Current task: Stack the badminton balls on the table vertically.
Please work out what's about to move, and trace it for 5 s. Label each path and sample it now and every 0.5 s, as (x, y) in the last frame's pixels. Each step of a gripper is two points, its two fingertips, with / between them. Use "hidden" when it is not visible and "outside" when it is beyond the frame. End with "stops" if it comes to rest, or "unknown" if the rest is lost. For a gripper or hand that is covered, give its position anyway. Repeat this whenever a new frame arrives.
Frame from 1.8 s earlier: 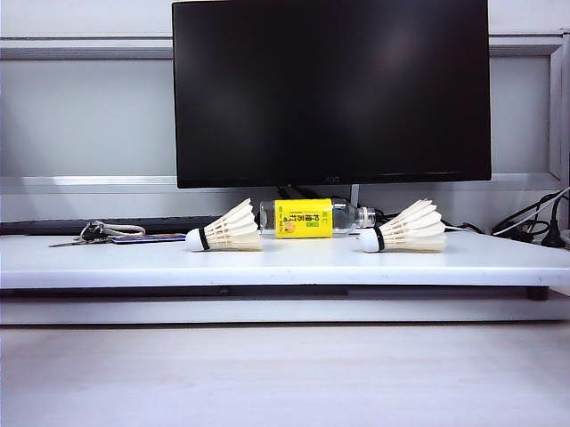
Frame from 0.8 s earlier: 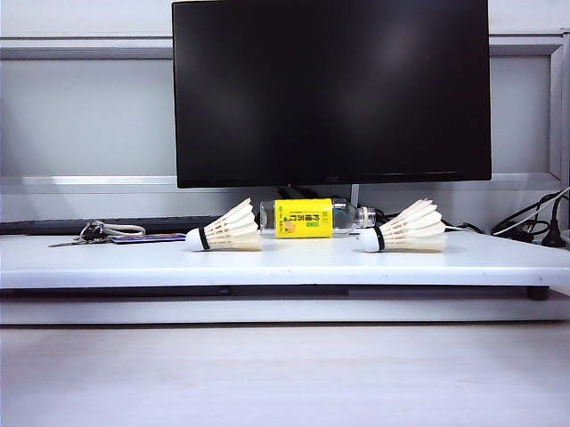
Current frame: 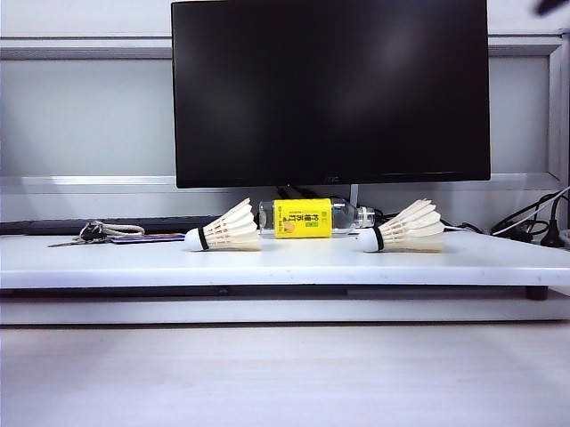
robot's right gripper: (530, 10)/(557, 32) (396, 122)/(406, 119) (373, 172)/(373, 152) (359, 212)/(358, 195) (369, 223)/(369, 207) (366, 246)/(365, 227) (384, 242)/(383, 223) (377, 247)/(377, 229) (375, 254)/(375, 241) (365, 253)/(366, 243) (330, 205)/(337, 199)

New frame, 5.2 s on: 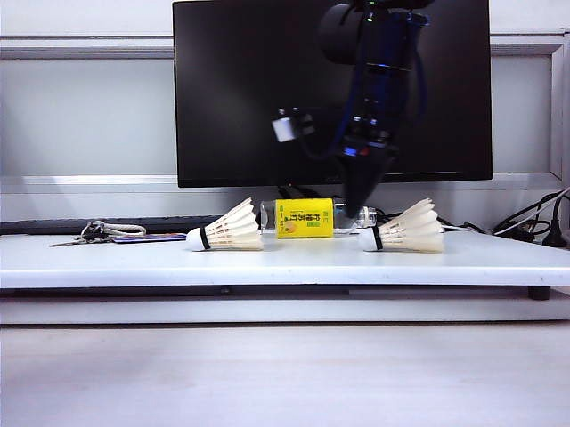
white feather shuttlecock: (404, 230) (404, 230) (404, 230) (405, 230) (402, 229) (349, 204) (346, 134) (362, 114) (363, 131) (375, 130) (438, 69)
robot's right gripper: (351, 217)/(357, 210) (363, 224)/(368, 215) (369, 237)/(374, 229) (368, 256)/(371, 249) (368, 255)/(370, 250) (318, 226)/(325, 224) (320, 103)/(329, 111) (332, 68)/(341, 78) (330, 118)/(339, 126) (342, 103)/(351, 110) (402, 37)/(411, 45)

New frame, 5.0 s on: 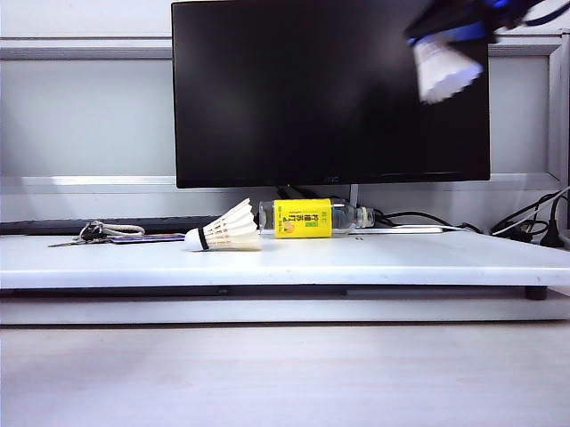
white feather shuttlecock: (442, 65) (443, 107) (419, 160) (395, 183) (389, 196) (385, 207) (383, 214) (386, 218) (379, 214) (380, 222) (366, 223)
robot's right gripper: (406, 34)/(415, 42) (412, 68)/(424, 77) (379, 142)/(393, 144) (370, 151)/(384, 154) (370, 166)/(385, 169) (367, 177)/(382, 181) (366, 185)/(381, 189) (361, 187)/(382, 193) (359, 178)/(383, 184) (365, 199)/(390, 206) (361, 218)/(394, 224)

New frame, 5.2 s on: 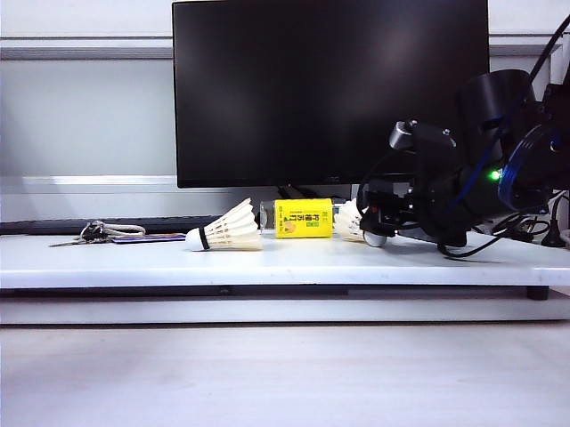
white feather shuttlecock: (360, 223) (366, 223) (365, 223) (364, 222) (364, 222) (364, 222) (362, 222) (358, 222) (358, 204) (393, 170) (421, 177)
robot's right gripper: (362, 227)/(396, 232) (360, 233)/(389, 238) (370, 229)/(388, 231) (374, 221)/(393, 222) (374, 224)/(401, 225) (370, 225)/(398, 226) (355, 228)/(378, 229) (363, 243)/(379, 243) (366, 239)/(380, 239) (414, 195)/(429, 194) (443, 173)/(457, 173)

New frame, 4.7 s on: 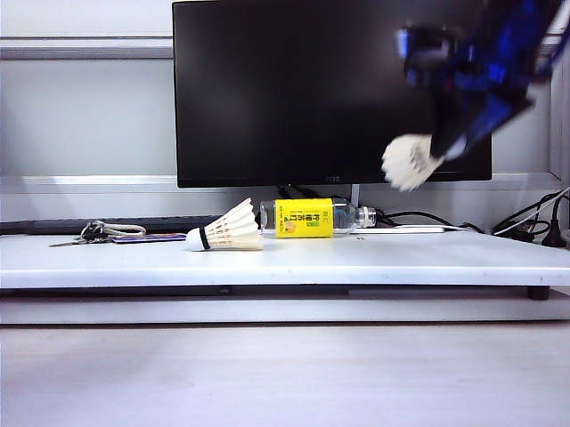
white feather shuttlecock: (420, 158) (422, 191) (423, 201) (422, 195) (419, 196) (419, 208) (414, 196) (420, 214) (420, 226) stops
robot's right gripper: (436, 155)/(450, 154) (443, 213)/(457, 213) (455, 155)/(469, 155) (439, 179)/(453, 180) (435, 179)/(450, 180) (435, 189)/(450, 190) (428, 182)/(446, 183) (424, 186)/(443, 188) (428, 197)/(454, 199) (375, 118)/(393, 127) outside

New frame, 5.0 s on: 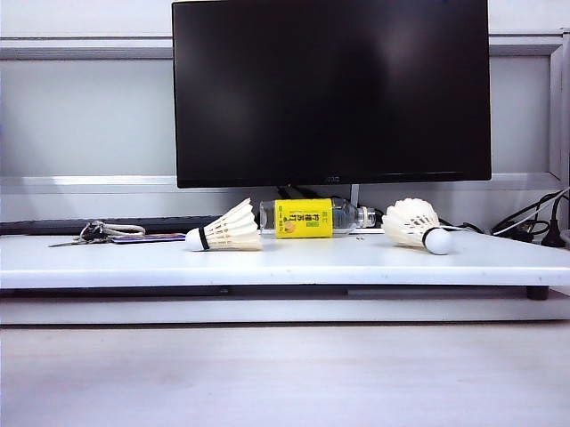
robot's left gripper: outside (12, 17)/outside (76, 56)/(97, 21) (200, 75)/(234, 66) (250, 93)/(260, 127) (306, 79)/(334, 101) (271, 93)/(316, 89) (228, 113)/(269, 103) (238, 112)/(278, 99) (238, 112)/(278, 99) (243, 111)/(282, 96)
robot's right gripper: outside outside outside outside outside outside (539, 79)/(567, 83) (448, 153)/(472, 159) (410, 169)/(443, 180) (421, 202)/(454, 209) (418, 216)/(457, 223)

